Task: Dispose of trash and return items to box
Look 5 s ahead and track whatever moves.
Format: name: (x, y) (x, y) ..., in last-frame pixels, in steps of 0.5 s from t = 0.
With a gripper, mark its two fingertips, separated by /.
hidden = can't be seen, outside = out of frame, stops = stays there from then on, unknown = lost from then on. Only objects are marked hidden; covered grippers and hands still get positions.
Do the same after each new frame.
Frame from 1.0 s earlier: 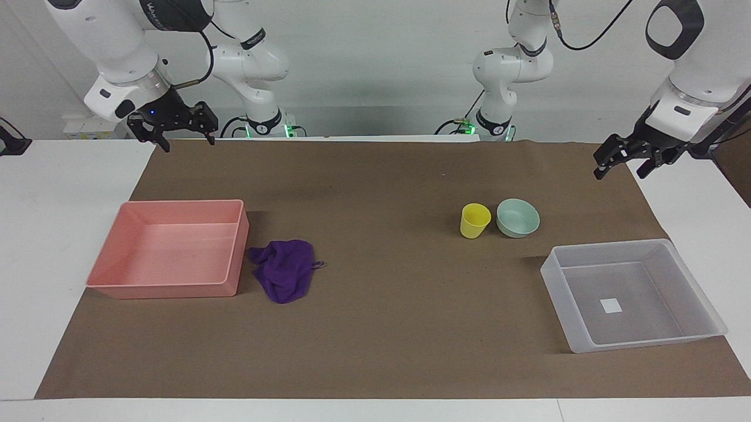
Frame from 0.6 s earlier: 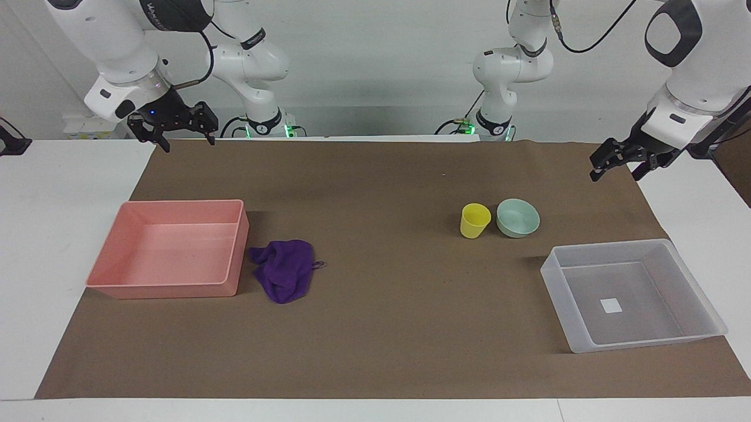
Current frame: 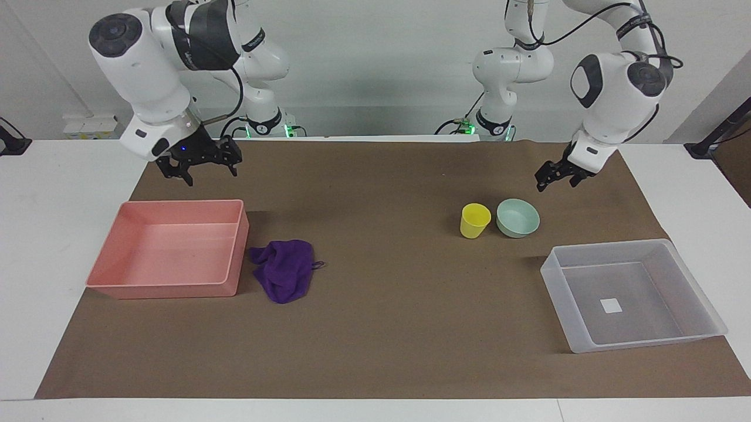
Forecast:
purple cloth: (285, 270) (285, 270) (285, 270) (285, 270) (285, 270) (285, 271) (288, 267) (263, 230) (218, 211) (187, 216) (188, 232)
pale green bowl: (518, 218) (516, 219) (514, 219) (558, 204) (599, 242) (597, 279) (603, 298) stops
robot's left gripper: (542, 189)/(572, 184) (513, 214)/(532, 206) (526, 216)/(526, 216) (583, 188)/(584, 188) (614, 239)/(614, 239) (610, 270)/(611, 269) (616, 291)/(617, 290) (630, 278)/(648, 265) (544, 216)/(576, 208) (484, 216)/(511, 210) (481, 216)/(492, 214)
robot's right gripper: (193, 182)/(233, 173) (220, 226)/(258, 216) (246, 236)/(283, 226) (251, 248)/(286, 240) (259, 269)/(292, 261) (275, 271)/(288, 268) (282, 256)/(284, 256) (264, 219)/(266, 219) (200, 198)/(202, 197) (166, 208)/(169, 208) (172, 224)/(175, 224)

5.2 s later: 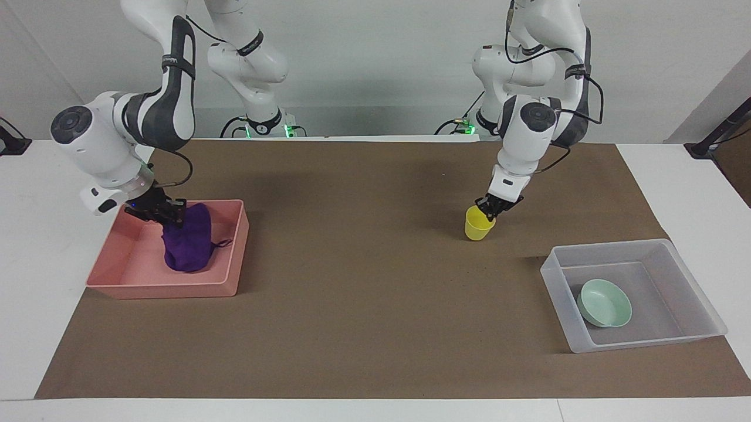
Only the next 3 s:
yellow cup: (479, 223) (526, 229) (604, 256) (613, 289) (606, 293) stops
robot's left gripper: (490, 220)/(491, 220) (540, 222)/(541, 222) (627, 248)/(627, 248) (623, 280)/(624, 280) (612, 286)/(617, 280) (618, 279)/(639, 263) (609, 212)/(643, 205)
robot's right gripper: (169, 225)/(180, 225) (154, 215)/(190, 213) (164, 193)/(204, 187) (159, 158)/(201, 151) (163, 152)/(206, 146) (174, 155)/(217, 149) (176, 154)/(218, 148)

